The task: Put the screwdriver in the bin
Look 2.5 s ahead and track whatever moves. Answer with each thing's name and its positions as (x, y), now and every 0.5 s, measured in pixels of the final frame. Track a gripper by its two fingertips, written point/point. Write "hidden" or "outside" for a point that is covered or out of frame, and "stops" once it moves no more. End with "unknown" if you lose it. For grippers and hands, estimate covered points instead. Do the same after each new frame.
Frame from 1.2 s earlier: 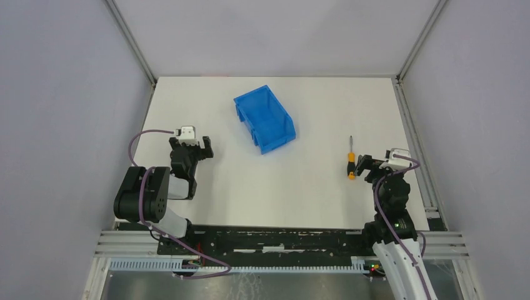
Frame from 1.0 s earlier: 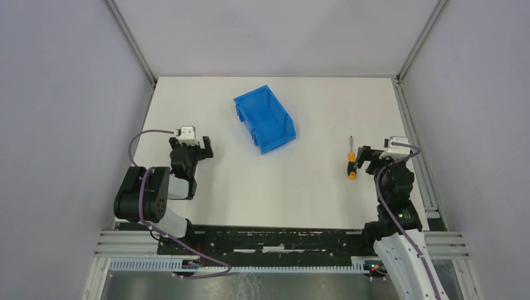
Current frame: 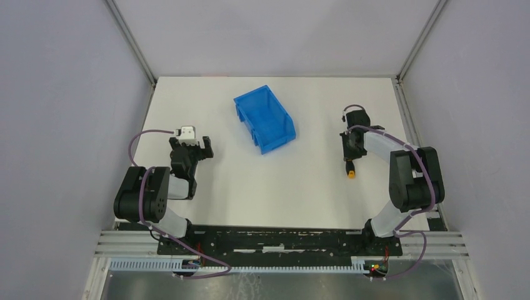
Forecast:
orange and black screwdriver: (349, 157) (345, 108) (294, 94) (263, 107) (267, 124) (268, 125)
right gripper: (345, 160)/(353, 159) (342, 112)/(349, 111) (294, 101)/(301, 99) (265, 116)/(271, 112) (268, 131)/(275, 126) (287, 104)/(301, 102)

